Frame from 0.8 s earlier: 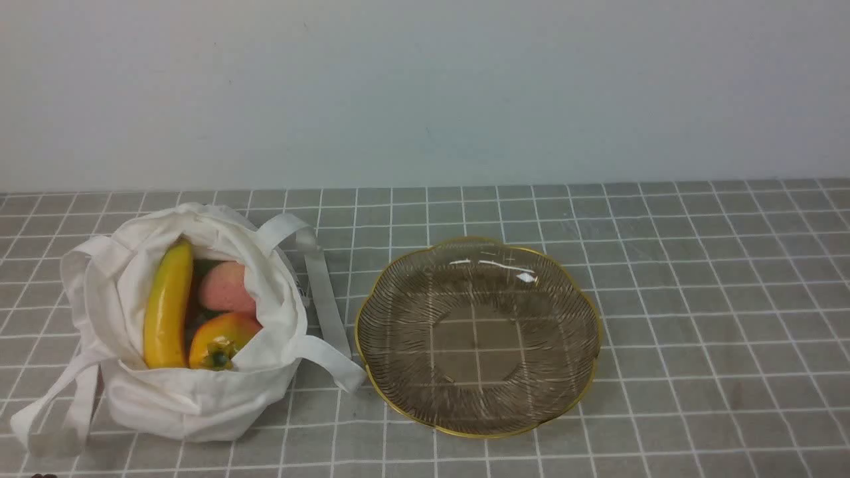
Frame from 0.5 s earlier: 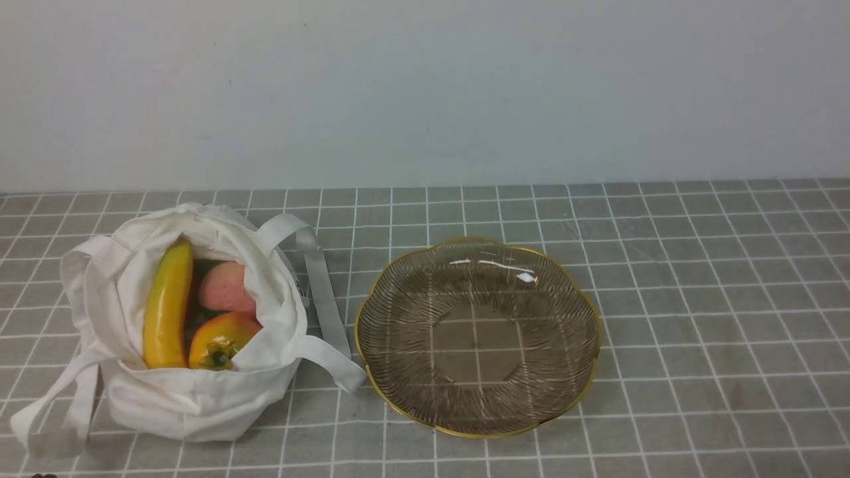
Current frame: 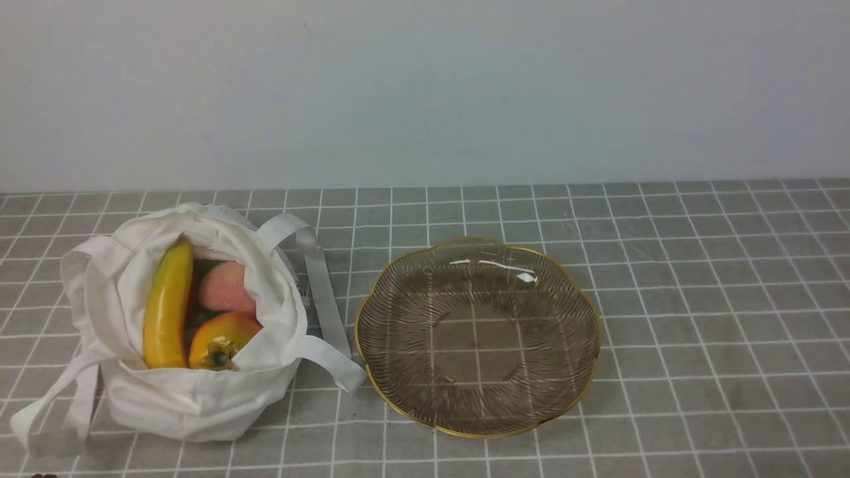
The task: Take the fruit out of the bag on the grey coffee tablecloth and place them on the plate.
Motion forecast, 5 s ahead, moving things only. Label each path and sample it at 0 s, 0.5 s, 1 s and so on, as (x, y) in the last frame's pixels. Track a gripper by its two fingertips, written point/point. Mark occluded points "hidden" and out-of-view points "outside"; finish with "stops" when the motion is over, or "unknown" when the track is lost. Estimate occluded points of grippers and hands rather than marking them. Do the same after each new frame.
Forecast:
red-yellow round fruit: (226, 345) (226, 345) (226, 345) (226, 345) (226, 345) (227, 345) (224, 345) (190, 300) (285, 310) (414, 337) (422, 344)
robot's left gripper: outside (47, 446)/(47, 446) outside (142, 346)/(142, 346) (179, 300)/(220, 300) (205, 335)/(257, 329) (211, 336)/(258, 330) (157, 270)/(210, 272) (340, 246)/(391, 255) (405, 305)/(450, 315) (392, 260)/(456, 280)

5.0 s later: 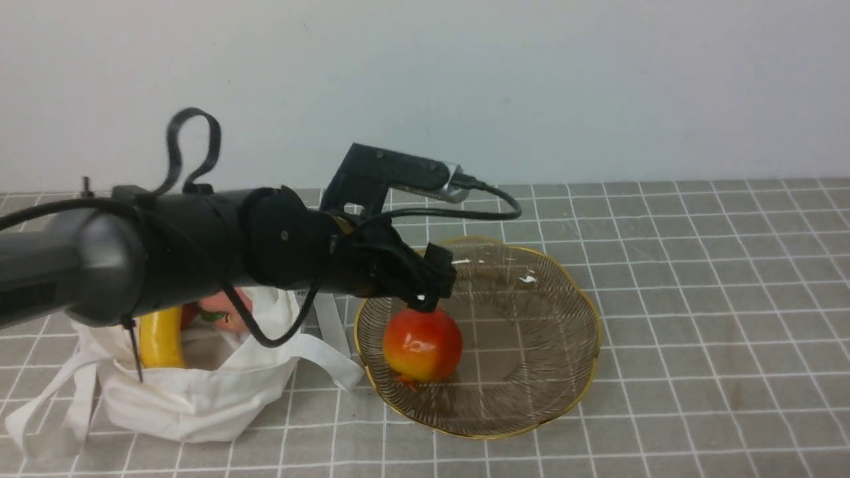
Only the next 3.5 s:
red-yellow round fruit: (422, 344) (446, 363) stops
robot's left gripper: (392, 260)/(456, 280) (173, 60)/(174, 60) outside outside (41, 468)/(41, 468) outside stops

